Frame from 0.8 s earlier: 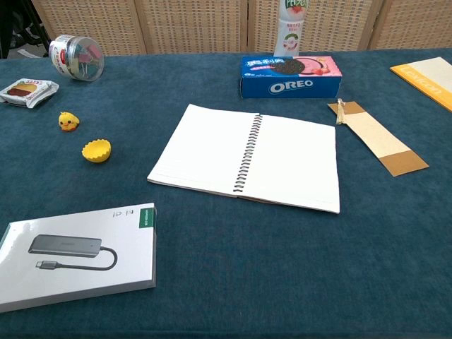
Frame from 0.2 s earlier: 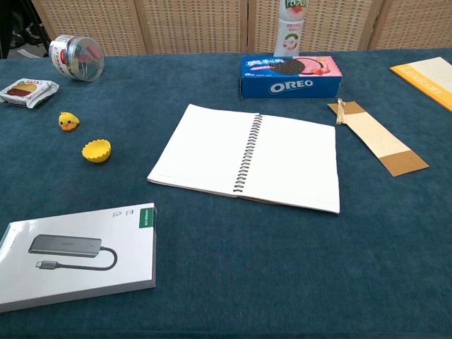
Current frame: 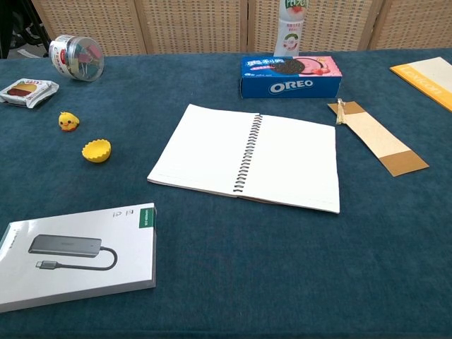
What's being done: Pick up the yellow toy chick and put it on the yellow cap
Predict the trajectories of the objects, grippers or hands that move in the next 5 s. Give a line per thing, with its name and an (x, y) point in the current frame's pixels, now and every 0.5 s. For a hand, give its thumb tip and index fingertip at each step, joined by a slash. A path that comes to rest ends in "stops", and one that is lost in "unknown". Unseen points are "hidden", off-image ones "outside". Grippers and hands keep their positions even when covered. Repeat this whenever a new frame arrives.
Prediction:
robot hand: outside outside outside (6, 88)/(27, 66) (21, 103)/(40, 81) (34, 116)/(48, 91) (43, 118)/(55, 100) (56, 120)/(68, 104) (61, 122)/(72, 106) (61, 124)/(72, 111) (61, 126)/(72, 116)

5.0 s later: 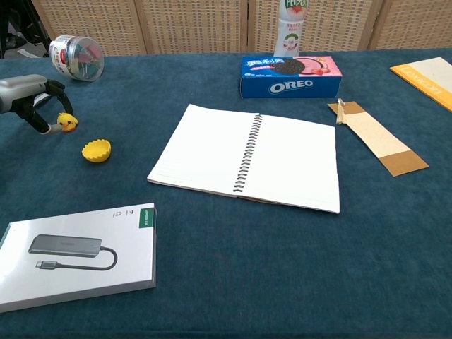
yellow toy chick: (67, 122) (67, 124) (67, 118) (79, 111) (97, 113) (99, 126) (100, 138) (95, 144) stops
robot hand: (61, 126)/(72, 116) (61, 123)/(73, 118) (61, 117)/(73, 112) (73, 111)/(85, 106) (89, 113)/(104, 107) (92, 125)/(107, 120) (93, 137)/(108, 131) (88, 144)/(102, 136) (90, 146)/(101, 131) (65, 89)/(77, 65) outside

